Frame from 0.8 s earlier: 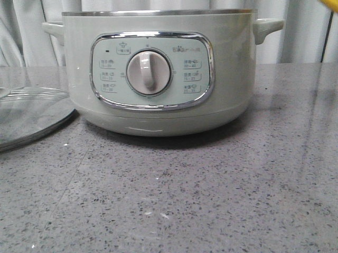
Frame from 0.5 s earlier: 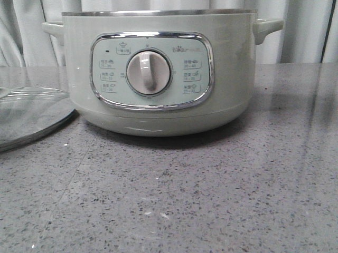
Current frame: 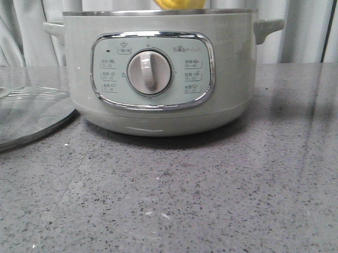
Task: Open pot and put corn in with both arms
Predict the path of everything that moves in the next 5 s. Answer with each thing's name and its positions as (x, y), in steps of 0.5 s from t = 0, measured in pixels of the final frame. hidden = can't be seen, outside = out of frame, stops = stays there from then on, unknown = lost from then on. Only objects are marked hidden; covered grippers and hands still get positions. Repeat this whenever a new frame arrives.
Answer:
yellow corn cob: (179, 4) (165, 16) hidden hidden hidden hidden hidden hidden hidden hidden hidden

